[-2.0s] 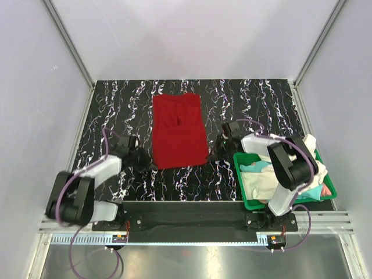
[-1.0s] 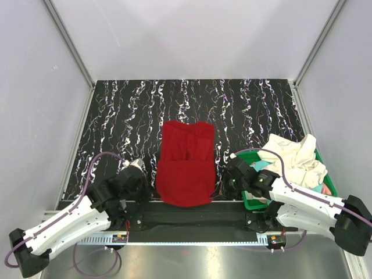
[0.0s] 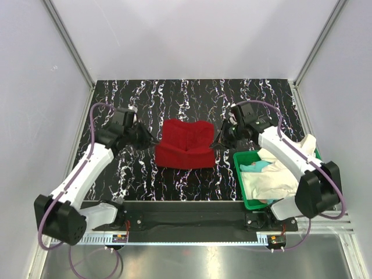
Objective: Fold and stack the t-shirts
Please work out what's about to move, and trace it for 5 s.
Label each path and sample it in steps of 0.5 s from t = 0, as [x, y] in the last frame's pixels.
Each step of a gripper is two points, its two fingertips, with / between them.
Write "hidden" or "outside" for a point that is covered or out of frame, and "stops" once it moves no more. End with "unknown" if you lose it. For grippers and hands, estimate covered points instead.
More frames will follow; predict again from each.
red t-shirt: [186, 145] [186, 141] [186, 137] [186, 136] stops
robot's left gripper: [158, 143]/[158, 142] [160, 125]/[160, 125] [162, 117]/[162, 116] [153, 109]/[160, 105] [171, 123]/[172, 122] [167, 119]/[169, 118] [168, 120]/[168, 120] [169, 140]/[169, 139] [168, 136]/[170, 135] [175, 136]/[176, 135] [179, 132]/[180, 131]
robot's right gripper: [211, 148]/[211, 148] [212, 130]/[212, 130] [210, 119]/[210, 119] [213, 109]/[219, 114] [195, 121]/[196, 121] [206, 119]/[207, 120] [209, 115]/[212, 119] [199, 148]/[199, 148] [208, 144]/[208, 144] [184, 142]/[184, 142] [191, 134]/[191, 134]

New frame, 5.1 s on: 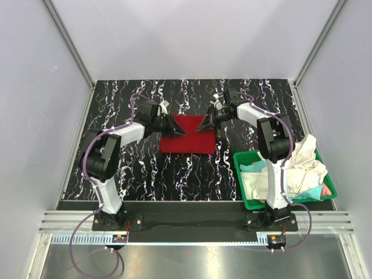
red t-shirt: [188, 134] [188, 134] [188, 134] [188, 134] [188, 134] [184, 136] [162, 144] [124, 156] [103, 166] [98, 170] [95, 172]
robot's left gripper: [184, 134]/[185, 133] [182, 141]/[185, 139] [155, 132]/[166, 130] [157, 122]/[169, 123] [166, 121]/[175, 122] [168, 124]/[168, 124] [137, 145]/[137, 145] [97, 163]/[97, 163] [82, 184]/[82, 184] [78, 191]/[78, 191] [74, 193]/[74, 190]
robot's right gripper: [197, 131]/[197, 131] [202, 144]/[202, 144] [205, 132]/[211, 135] [211, 142]/[218, 145] [212, 145]/[219, 147] [212, 145]/[218, 147] [208, 147]/[214, 150] [201, 151]/[206, 154] [197, 157]/[203, 158] [195, 160]/[201, 162] [195, 161]/[201, 162]

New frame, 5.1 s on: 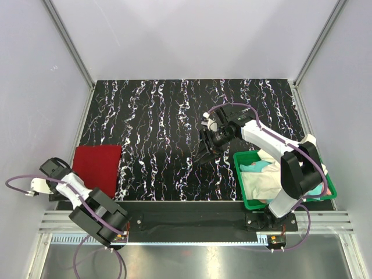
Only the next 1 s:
robot's left gripper: [73, 196]/[73, 186] [81, 184]/[87, 164] [150, 147]/[166, 137]
robot's right gripper: [195, 161]/[201, 162] [195, 161]/[201, 162] [200, 168]/[209, 171]

